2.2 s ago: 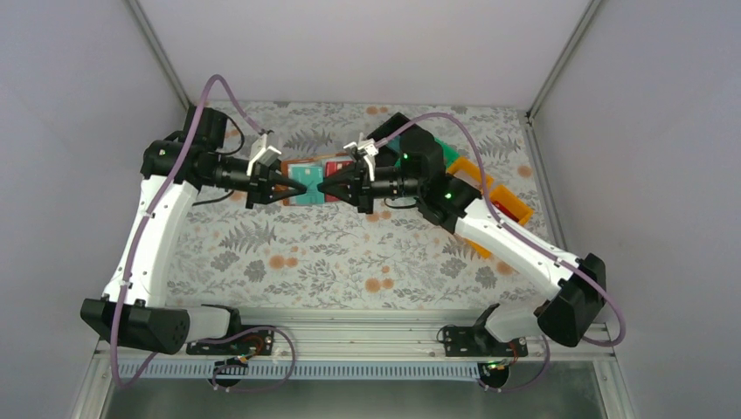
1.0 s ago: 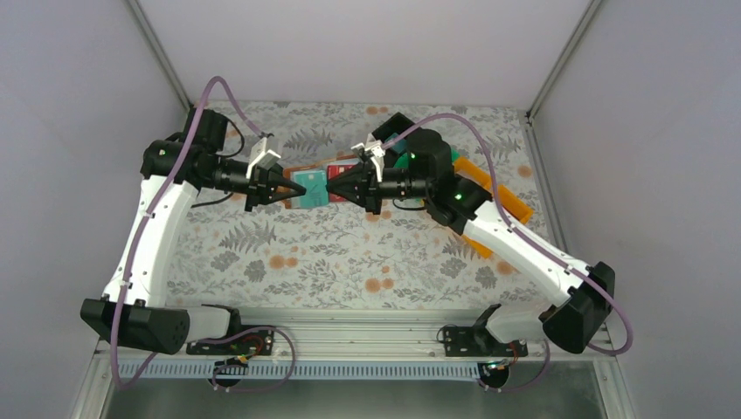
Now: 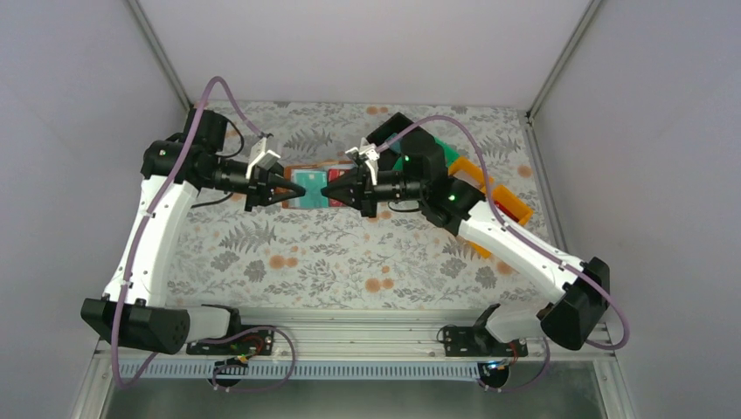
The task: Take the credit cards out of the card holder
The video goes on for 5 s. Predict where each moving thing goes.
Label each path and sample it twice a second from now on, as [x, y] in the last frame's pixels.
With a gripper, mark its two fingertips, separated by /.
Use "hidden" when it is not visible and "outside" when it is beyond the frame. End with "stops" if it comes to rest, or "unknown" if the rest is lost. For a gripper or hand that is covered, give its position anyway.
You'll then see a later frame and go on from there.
brown card holder: [322, 185] [325, 184] [321, 176] [303, 163] [300, 161] [300, 163] [301, 164] [316, 193] [329, 222] stops
teal credit card: [310, 189] [321, 188] [348, 175] [395, 137] [386, 112] [388, 122] [390, 132] [374, 126] [352, 124] [331, 148] [321, 151]
red credit card: [340, 186] [344, 185] [339, 174] [318, 162] [314, 161] [314, 163] [315, 164] [328, 195] [340, 225] stops
robot's left gripper: [304, 187]/[304, 192] [305, 189]/[305, 191] [302, 179]/[302, 181] [286, 168]/[287, 169] [285, 166]/[286, 167] [286, 168]/[287, 169] [286, 167]/[287, 168] [311, 193]/[311, 194] [310, 221]/[314, 221] [258, 161]/[273, 176] [297, 153]/[298, 181]
robot's right gripper: [322, 192]/[323, 191] [332, 189]/[332, 188] [361, 178]/[361, 178] [402, 130]/[402, 130] [394, 117]/[395, 116] [393, 129]/[394, 129] [396, 133]/[397, 133] [385, 102]/[385, 101] [358, 124]/[359, 124] [335, 158]/[335, 158] [317, 183]/[318, 182]

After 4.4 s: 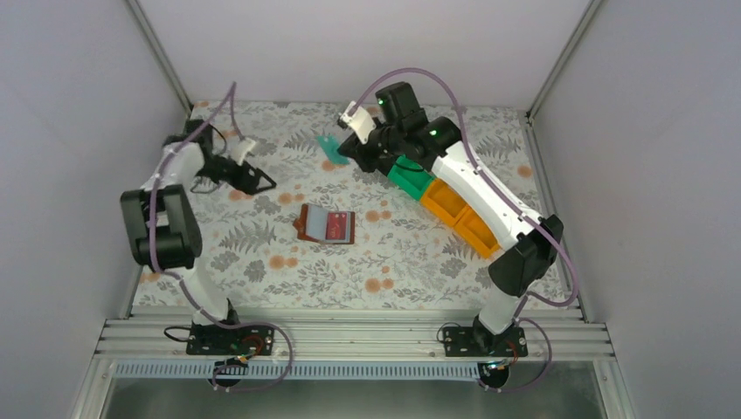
teal credit card: [332, 148] [323, 150] [313, 153] [293, 131] [293, 125] [295, 122] [296, 125] [300, 125] [301, 119] [377, 137] hidden
robot's left gripper: [261, 175]/[276, 185] [295, 148]/[296, 182] [303, 177]/[303, 178] [281, 132]/[281, 133] [282, 124]/[282, 123] [283, 127]/[283, 126] [284, 129]/[284, 128] [288, 131]/[288, 130] [287, 135]/[289, 128] [267, 149]/[279, 136] [263, 152]/[279, 144]
robot's right gripper: [339, 151]/[340, 151] [318, 181]/[319, 180] [318, 180]/[319, 179] [317, 161]/[328, 135] [302, 160]/[303, 141] [300, 153]/[297, 144] [300, 149]/[296, 141] [299, 136]/[298, 133] [300, 128]/[300, 127] [380, 93]/[380, 92] [391, 125]/[392, 125]

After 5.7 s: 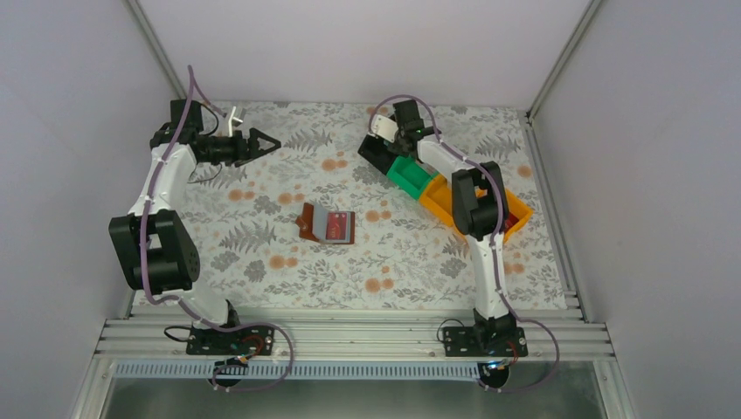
teal credit card: hidden hidden hidden [396, 142] [396, 146] hidden hidden [396, 161] [397, 163] hidden hidden
black bin: [391, 142] [391, 142] [391, 142] [391, 142] [392, 143] [394, 148] [394, 154] stops
green bin: [423, 166] [423, 166] [423, 166] [423, 166] [423, 166] [426, 171] [427, 177] stops
robot's right gripper: [397, 135]/[397, 134] [394, 135]/[398, 124] [390, 139]/[397, 121] [378, 107]/[392, 98] [385, 140]/[406, 134] [389, 149]/[408, 137] [380, 170]/[395, 156] [376, 149]/[384, 146] [381, 172]/[381, 172] [396, 164]/[396, 164] [394, 160]/[395, 159]

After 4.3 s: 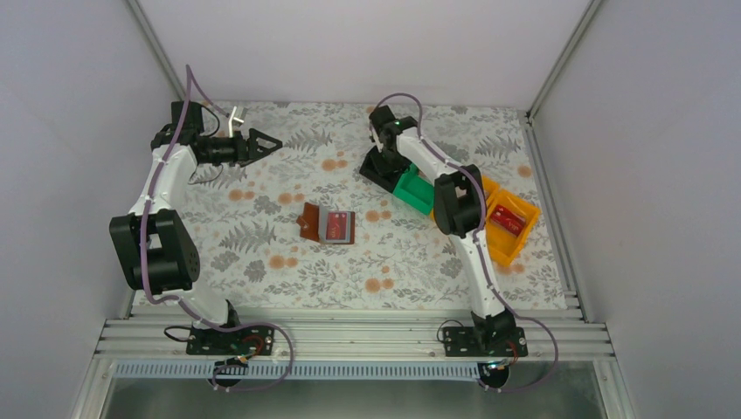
brown card holder: [325, 223] [325, 223] [325, 223] [325, 223] [325, 223] [326, 223] [326, 223] [326, 220] [328, 204] [333, 177] [337, 170]
red credit card: [337, 226] [337, 226] [337, 226] [337, 226] [337, 226] [337, 226] hidden [337, 222] [339, 208] [343, 182] [346, 173]
robot's left gripper: [269, 151]/[281, 144] [270, 151]/[281, 143] [269, 151]/[281, 143] [269, 151]/[281, 143] [279, 182]/[298, 178] [295, 218]/[315, 218] [298, 221]/[318, 220] [310, 231]/[311, 230] [309, 168]/[310, 169] [307, 171]/[308, 173] [306, 170]/[308, 177]
robot's right gripper: [390, 169]/[391, 168] [399, 161]/[400, 160] [383, 164]/[383, 164] [396, 166]/[396, 166] [383, 150]/[388, 147] [335, 216]/[341, 214] [316, 235]/[320, 234] [319, 230]/[325, 229] [359, 201]/[381, 188] [356, 198]/[365, 171] [355, 177]/[356, 174]

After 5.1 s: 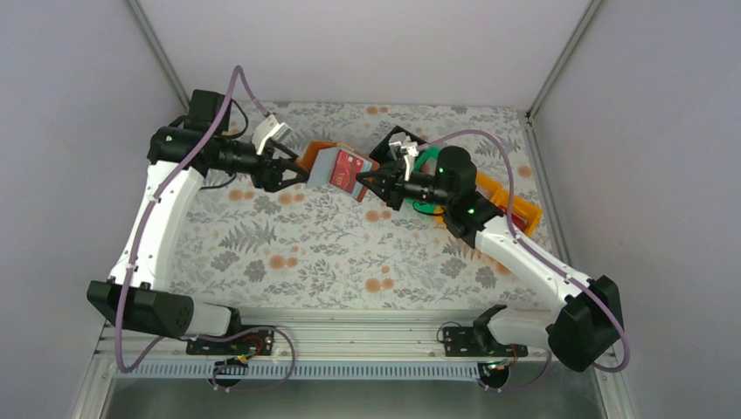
brown card holder: [338, 170] [336, 168] [332, 177] [328, 182] [326, 181] [326, 177] [328, 177] [331, 177] [333, 180] [335, 183] [337, 185]
red credit card: [347, 172] [344, 171] [335, 178] [332, 184] [331, 186] [330, 185] [332, 186] [334, 186] [337, 189] [334, 189] [328, 185]
robot's left gripper: [297, 159]/[307, 176] [312, 150]/[318, 161] [323, 169]/[327, 177] [323, 173]/[325, 181] [324, 178]/[324, 179] [320, 174]/[320, 174] [319, 178]/[318, 185] [320, 175]/[321, 180] [327, 182]/[327, 184] [326, 186]/[326, 187] [316, 180]/[316, 181]
robot's right gripper: [357, 175]/[359, 173] [350, 175]/[352, 174] [343, 181]/[344, 179] [340, 189]/[341, 187] [342, 192]/[343, 187] [344, 197]/[345, 195] [345, 198]/[346, 196] [346, 200]/[347, 197] [347, 203]/[347, 201] [349, 205]/[349, 203] [358, 204]/[358, 202]

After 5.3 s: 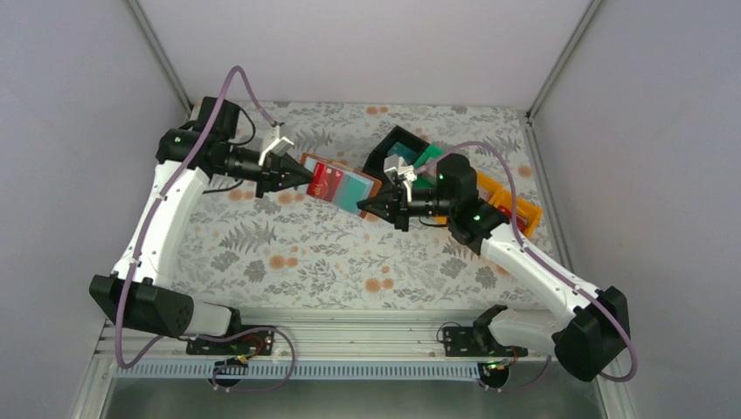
brown card holder: [339, 185] [346, 183] [347, 202] [348, 232] stops
red credit card: [324, 182] [315, 173] [317, 186] [313, 169] [317, 159] [325, 164] [327, 194] [327, 211] [319, 202] [302, 139] [307, 122]
robot's left gripper: [312, 177]/[312, 178] [303, 169]/[303, 169] [307, 184]/[307, 184] [301, 168]/[302, 168] [303, 151]/[303, 152] [314, 164]/[314, 164] [304, 163]/[307, 193] [319, 186]/[319, 207] [319, 198]/[319, 199] [293, 128]/[294, 128] [295, 115]/[296, 115]
robot's right gripper: [359, 204]/[359, 201] [366, 200]/[367, 198] [366, 214]/[366, 213] [362, 236]/[369, 236] [350, 192]/[368, 169] [331, 173]/[333, 168] [334, 189]/[335, 188] [332, 215]/[332, 214] [330, 216]/[334, 202] [305, 176]/[320, 149] [302, 154]/[311, 133]

